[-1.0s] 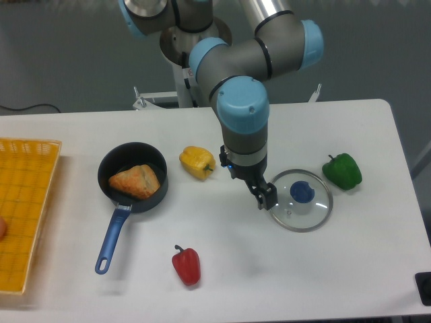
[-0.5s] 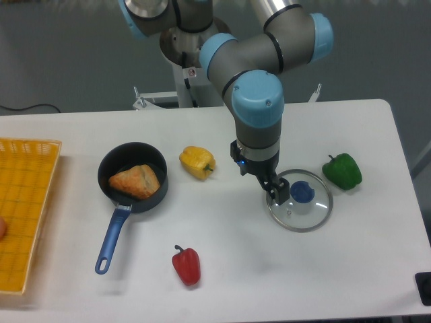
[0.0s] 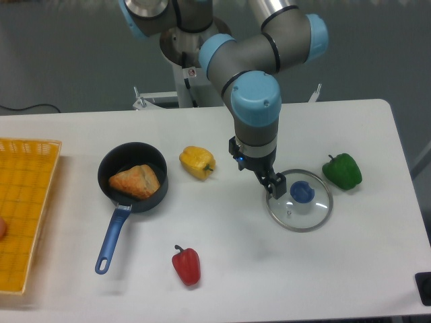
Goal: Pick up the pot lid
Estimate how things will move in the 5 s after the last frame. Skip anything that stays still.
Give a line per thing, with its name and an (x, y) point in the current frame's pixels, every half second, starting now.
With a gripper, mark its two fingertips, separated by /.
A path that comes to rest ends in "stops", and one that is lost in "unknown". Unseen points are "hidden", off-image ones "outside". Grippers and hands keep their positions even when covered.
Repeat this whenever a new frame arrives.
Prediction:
gripper: (271, 195)/(245, 169) (275, 189)/(254, 161) (297, 195)/(276, 168) (310, 204)/(289, 176) (312, 207)/(290, 179) (315, 204)/(293, 177) (316, 205)/(294, 178) stops

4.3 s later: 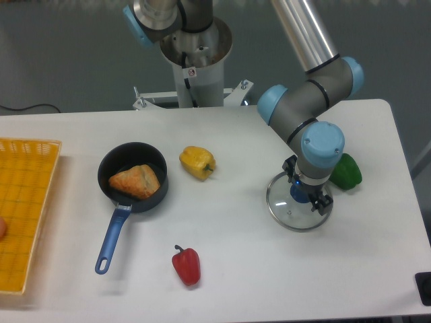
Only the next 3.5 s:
glass pot lid with blue knob: (300, 201) (300, 201) (300, 201) (300, 201) (300, 201) (300, 201) (300, 202) (286, 197)
gripper: (315, 208)/(293, 182) (314, 208)/(293, 182) (318, 206)/(297, 180) (316, 207)/(295, 180) (313, 204)/(297, 183) (312, 203)/(299, 186) (312, 202)/(298, 185) (299, 198)/(285, 180)

